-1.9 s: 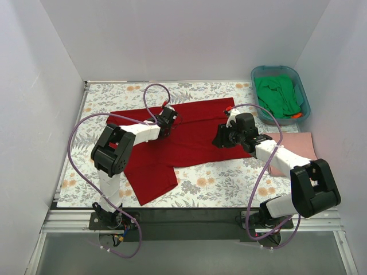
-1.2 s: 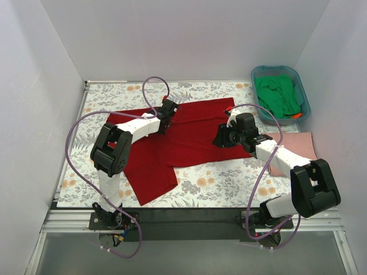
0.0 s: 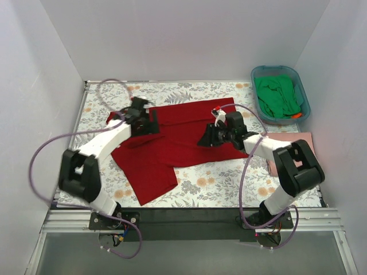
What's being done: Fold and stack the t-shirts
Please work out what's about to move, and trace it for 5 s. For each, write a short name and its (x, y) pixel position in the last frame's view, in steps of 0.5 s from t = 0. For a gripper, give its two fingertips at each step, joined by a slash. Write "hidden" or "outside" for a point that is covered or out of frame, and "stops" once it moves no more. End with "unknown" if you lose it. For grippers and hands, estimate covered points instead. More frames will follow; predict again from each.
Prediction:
robot's left gripper: (140, 134)/(156, 132) (123, 152)/(133, 142) (128, 150)/(138, 139) (128, 147)/(138, 137) (129, 146)/(138, 137) (136, 141)/(137, 140) (133, 142)/(134, 141) (133, 148)/(134, 148) (126, 150)/(132, 142) (121, 125)/(125, 120) (121, 114)/(126, 109)
robot's right gripper: (197, 143)/(202, 143) (173, 132)/(177, 133) (162, 132)/(166, 133) (161, 133)/(164, 134) (161, 133)/(164, 134) (163, 134)/(163, 134) (164, 131)/(164, 131) (165, 134)/(165, 134) (177, 127)/(180, 128) (219, 108)/(224, 109) (226, 108)/(230, 109)

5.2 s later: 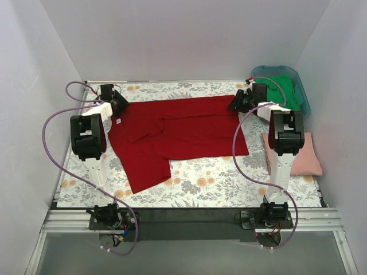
robot's left gripper: (121, 113)/(127, 106) (110, 120)/(123, 107) (117, 165)/(128, 154) (116, 164)/(123, 156) (118, 160)/(120, 158) (119, 160)/(120, 159) (119, 160)/(120, 159) (119, 160)/(120, 159) (121, 161)/(122, 160) (116, 165)/(117, 164) (113, 154)/(113, 153)
robot's right gripper: (228, 107)/(233, 108) (231, 104)/(238, 105) (232, 154)/(240, 154) (238, 154)/(246, 154) (243, 154)/(251, 155) (244, 156)/(251, 157) (243, 150)/(249, 152) (244, 151)/(249, 152) (246, 153)/(246, 153) (248, 154)/(248, 154) (245, 141)/(245, 141)

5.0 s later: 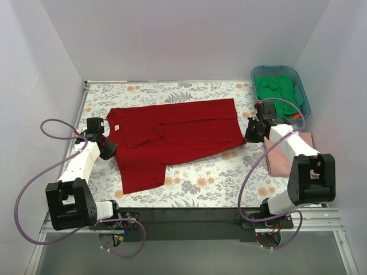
red t-shirt: (170, 137) (169, 132) (169, 129) (169, 127) stops
robot's left gripper: (113, 155)/(114, 154) (112, 147)/(112, 147) (111, 138)/(112, 137) (113, 141)/(114, 140) (113, 141)/(114, 140) (113, 139)/(113, 138) (112, 130)/(113, 129) (110, 133)/(114, 130) (117, 138)/(130, 128) (124, 166)/(136, 156) (125, 165)/(136, 156)
robot's right gripper: (245, 140)/(245, 140) (243, 129)/(243, 129) (242, 121)/(242, 121) (240, 120)/(240, 120) (238, 117)/(238, 117) (239, 118)/(239, 118) (241, 121)/(241, 121) (238, 120)/(242, 121) (220, 117)/(228, 118) (174, 151)/(180, 150) (159, 153)/(165, 152)

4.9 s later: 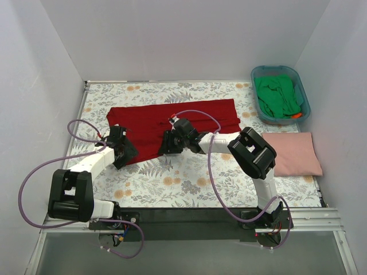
robot's left gripper: (125, 164)/(136, 156) (131, 160)/(132, 159) (130, 141)/(131, 140) (131, 114)/(133, 113) (133, 113)/(134, 112) (132, 111)/(133, 110) (133, 114)/(134, 113) (132, 114)/(133, 114) (131, 118)/(132, 118) (132, 122)/(134, 120) (118, 123)/(124, 117)
robot's right gripper: (159, 152)/(165, 152) (158, 150)/(161, 150) (159, 144)/(159, 144) (154, 120)/(154, 120) (164, 114)/(164, 114) (162, 114)/(162, 114) (163, 116)/(163, 116) (162, 113)/(162, 113) (163, 118)/(163, 118) (163, 120)/(165, 121) (174, 114)/(177, 113)

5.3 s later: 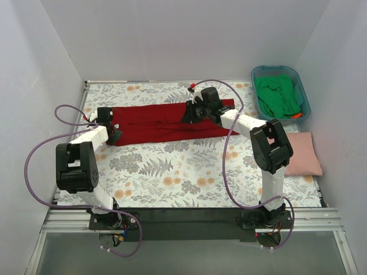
red t-shirt: (173, 123) (173, 123) (173, 123) (173, 123) (174, 123) (174, 123) (174, 123) (173, 126) (170, 134) (167, 142) (167, 142)
robot's left gripper: (115, 140)/(118, 138) (111, 144)/(113, 142) (111, 143)/(113, 141) (111, 143)/(113, 141) (110, 144)/(112, 141) (108, 143)/(110, 140) (99, 129)/(107, 120) (130, 138)/(140, 130) (126, 131)/(135, 124) (129, 111)/(140, 107) (134, 106)/(148, 100)
robot's right gripper: (181, 120)/(182, 120) (185, 132)/(186, 131) (189, 123)/(190, 122) (215, 112)/(218, 112) (225, 123)/(229, 123) (234, 131)/(238, 132) (229, 124)/(234, 124) (218, 132)/(223, 131) (203, 161)/(208, 159) (177, 190)/(182, 186) (193, 177)/(198, 171)

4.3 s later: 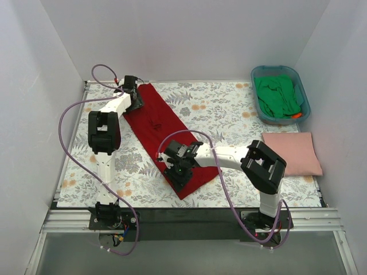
red t-shirt: (167, 142) (167, 142) (167, 142) (171, 140) (175, 137) stops
robot's left gripper: (128, 113)/(139, 108) (132, 107)/(146, 102) (150, 113)/(159, 110) (159, 112)/(168, 109) (171, 109)/(186, 105) (162, 94)/(179, 87) (143, 169)/(160, 160) (153, 188)/(168, 181) (155, 190)/(170, 184) (159, 192)/(168, 188) (164, 192)/(165, 192)
robot's right gripper: (177, 191)/(181, 187) (190, 175)/(196, 170) (193, 183)/(198, 178) (187, 186)/(191, 182) (184, 187)/(189, 181) (196, 163)/(205, 159) (209, 176)/(217, 173) (207, 179)/(213, 177) (211, 180)/(211, 180) stops

